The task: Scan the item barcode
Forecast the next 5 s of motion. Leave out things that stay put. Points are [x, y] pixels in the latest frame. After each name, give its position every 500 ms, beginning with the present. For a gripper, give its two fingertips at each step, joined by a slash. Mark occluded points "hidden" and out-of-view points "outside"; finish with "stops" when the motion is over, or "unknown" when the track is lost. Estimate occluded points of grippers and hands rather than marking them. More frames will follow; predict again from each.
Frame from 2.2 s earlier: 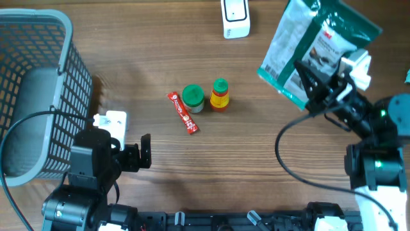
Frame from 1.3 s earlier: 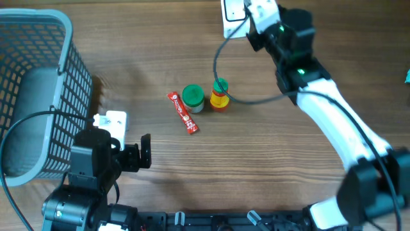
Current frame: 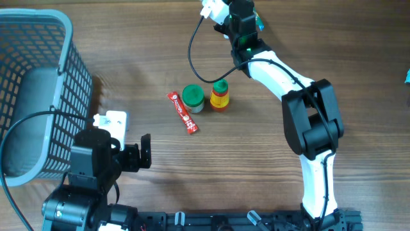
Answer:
green 3M gloves packet: [247, 10] [245, 11] hidden hidden [405, 55] [397, 60] [388, 63] stops
robot's right gripper: outside [223, 2]/[224, 2] outside [404, 23]/[404, 23] [401, 62]/outside [405, 38]/outside outside [302, 31]/[306, 70] [219, 59]/[231, 92] [212, 81]/[221, 103] [216, 90]/[224, 102]

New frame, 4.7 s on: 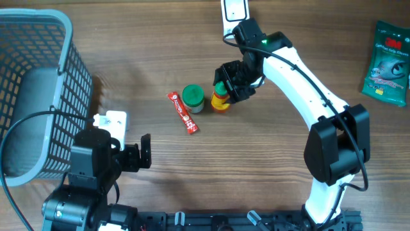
red sauce bottle with yellow label: [220, 98] [219, 100] [256, 108] [234, 90] [230, 88] [226, 86] [224, 84] [225, 83] [226, 83] [230, 86] [235, 92]
robot's right gripper: [215, 86]/[224, 102] [216, 94]/[227, 103] [250, 104]/[265, 104] [235, 105]/[255, 98] [225, 85]/[255, 76] [219, 89]/[244, 74] [212, 99]/[234, 83] [217, 96]/[240, 82] [219, 95]/[239, 85] [223, 95]/[235, 90] [228, 104]/[239, 103]

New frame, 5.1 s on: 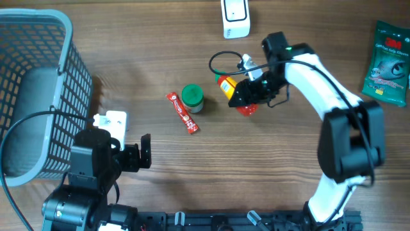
red sauce bottle with yellow label: [236, 94] [238, 111] [243, 129] [241, 125] [250, 83] [256, 44] [253, 21] [248, 11] [255, 3] hidden [368, 37]
robot's right gripper: [231, 105]/[243, 103] [237, 124]/[246, 119] [245, 153]/[252, 140] [242, 155]/[249, 145] [244, 101]/[258, 92] [251, 55]/[268, 47] [253, 37]/[268, 26] [245, 12]/outside [254, 11]/outside [298, 8]/outside [357, 47]/[377, 45]

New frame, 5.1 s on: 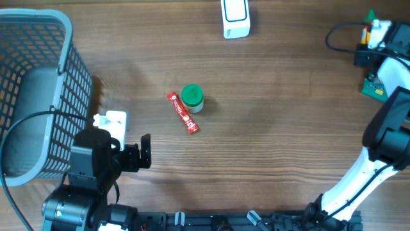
red sauce bottle with yellow label: [368, 37] [377, 59] [394, 85] [407, 107] stops
red Nescafe sachet: [183, 113] [183, 113] [183, 113] [183, 113] [183, 113] [183, 113] [183, 113] [183, 113] [179, 118] [175, 125] [175, 125]
robot's right gripper: [360, 52]/[379, 53] [371, 70]/[388, 76] [408, 95]/outside [403, 81]/outside outside [301, 47]/[305, 81] [199, 71]/[215, 98] [184, 82]/[200, 107] [189, 88]/[203, 104] [182, 86]/[206, 99] [174, 104]/[202, 97]

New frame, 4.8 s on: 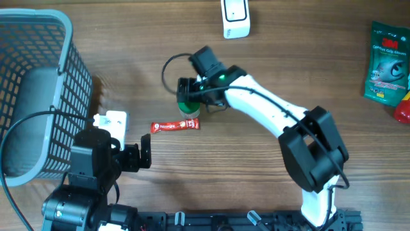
small jar with green lid: [189, 105] hidden hidden hidden hidden [260, 103] [260, 103] [260, 103] [260, 103] [258, 104] [254, 104]
robot's right gripper: [178, 95]/[206, 97] [177, 104]/[205, 95] [182, 103]/[201, 97] [218, 94]/[239, 95] [259, 88]/[270, 109] [249, 89]/[263, 115] [239, 76]/[272, 68] [239, 97]/[262, 77] [247, 105]/[267, 92] [247, 102]/[265, 99] [241, 90]/[265, 107]

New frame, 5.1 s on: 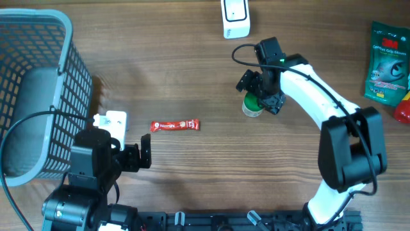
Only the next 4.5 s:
small jar with green lid: [254, 103] [253, 104] [253, 104] [253, 104] [253, 104] [252, 106] [252, 109] [252, 117] [249, 116] [253, 120]
robot's right gripper: [242, 90]/[266, 107] [243, 73]/[274, 74] [237, 91]/[265, 91] [237, 98]/[264, 96] [240, 109]/[263, 107] [241, 106]/[260, 105] [239, 108]/[257, 113] [238, 115]/[255, 127] [234, 114]/[250, 127] [239, 110]/[255, 122]

